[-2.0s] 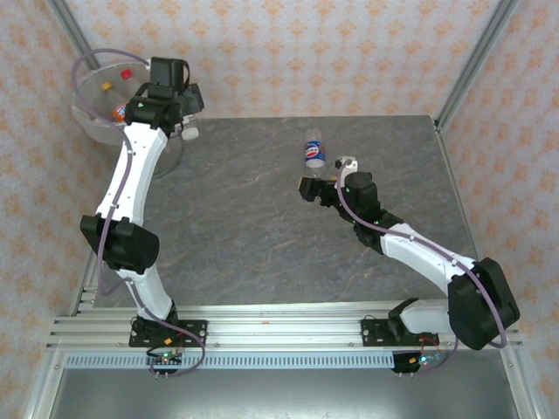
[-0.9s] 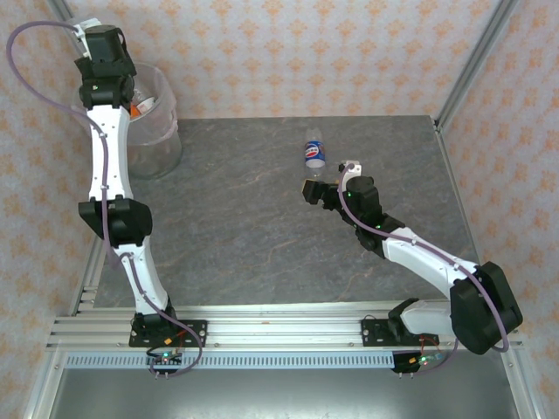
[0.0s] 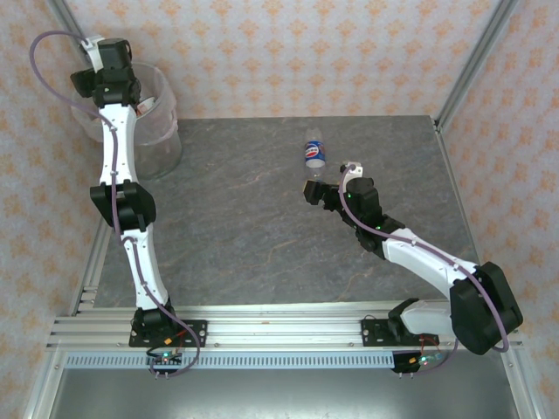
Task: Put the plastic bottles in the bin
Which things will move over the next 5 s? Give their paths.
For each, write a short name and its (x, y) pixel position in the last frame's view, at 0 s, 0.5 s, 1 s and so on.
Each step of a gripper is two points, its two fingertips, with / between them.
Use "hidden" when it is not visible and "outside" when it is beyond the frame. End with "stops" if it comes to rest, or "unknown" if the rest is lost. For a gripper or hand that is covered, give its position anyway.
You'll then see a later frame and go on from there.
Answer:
Pepsi bottle with blue cap: (314, 156) (314, 156) (314, 156) (314, 156) (315, 156) (316, 155) (317, 155) (319, 158) (316, 154) (299, 149) (293, 146)
robot's left gripper: (78, 80)/(106, 70) (90, 87)/(120, 72) (149, 68)/(182, 55) (191, 98)/(223, 89) (201, 128)/(230, 116) (202, 137)/(231, 126) (206, 141)/(235, 130) (217, 143)/(244, 131) (250, 146)/(270, 135) (279, 140)/(296, 132) (286, 127)/(301, 119)
robot's right gripper: (310, 182)/(337, 184) (315, 181)/(343, 185) (324, 185)/(351, 194) (321, 186)/(348, 195) (313, 187)/(335, 192) (311, 183)/(323, 186) (314, 184)/(320, 185) (319, 192)/(325, 193) (319, 192)/(324, 193) (301, 192)/(305, 192) (295, 186)/(299, 185)

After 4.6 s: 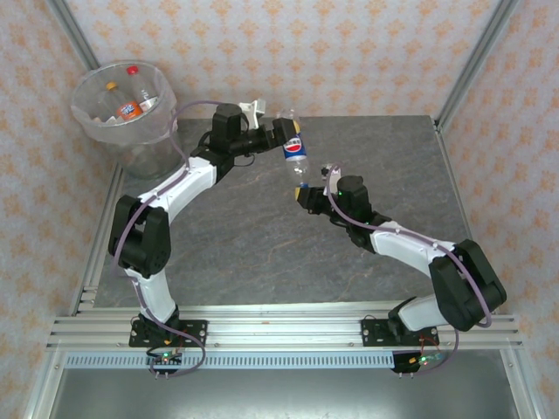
Pepsi bottle with blue cap: (294, 148) (292, 146) (290, 143) (288, 141) (265, 133) (224, 112) (172, 82) (134, 70) (117, 79) (117, 98) (120, 107)
robot's left gripper: (280, 136)/(297, 128) (287, 129)/(303, 120) (289, 131)/(299, 126) (288, 134)/(296, 131) (267, 127)/(274, 123) (220, 101)/(231, 98) (157, 58)/(171, 54) (101, 48)/(116, 42) (90, 63)/(102, 55) (90, 77)/(116, 56) (110, 75)/(141, 57)
robot's right gripper: (298, 190)/(303, 190) (294, 184)/(299, 184) (293, 183)/(298, 183) (291, 184)/(301, 183) (301, 178)/(326, 178) (333, 174)/(359, 185) (339, 178)/(365, 191) (340, 181)/(365, 194) (342, 182)/(367, 196) (343, 182)/(368, 196) (347, 182)/(373, 196)

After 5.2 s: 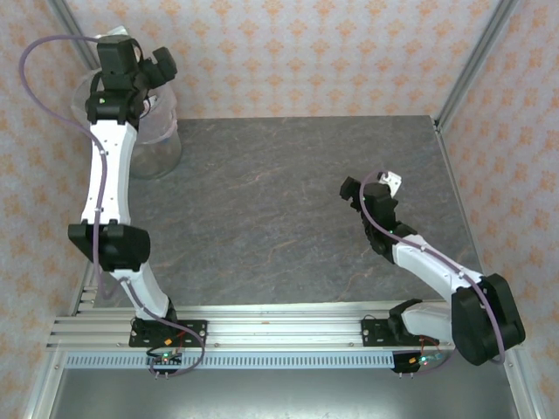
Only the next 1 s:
robot's left gripper: (126, 73)/(160, 58) (150, 139)/(182, 127) (147, 199)/(177, 187)
robot's right gripper: (353, 181)/(380, 194) (377, 176)/(407, 190) (387, 184)/(417, 196)

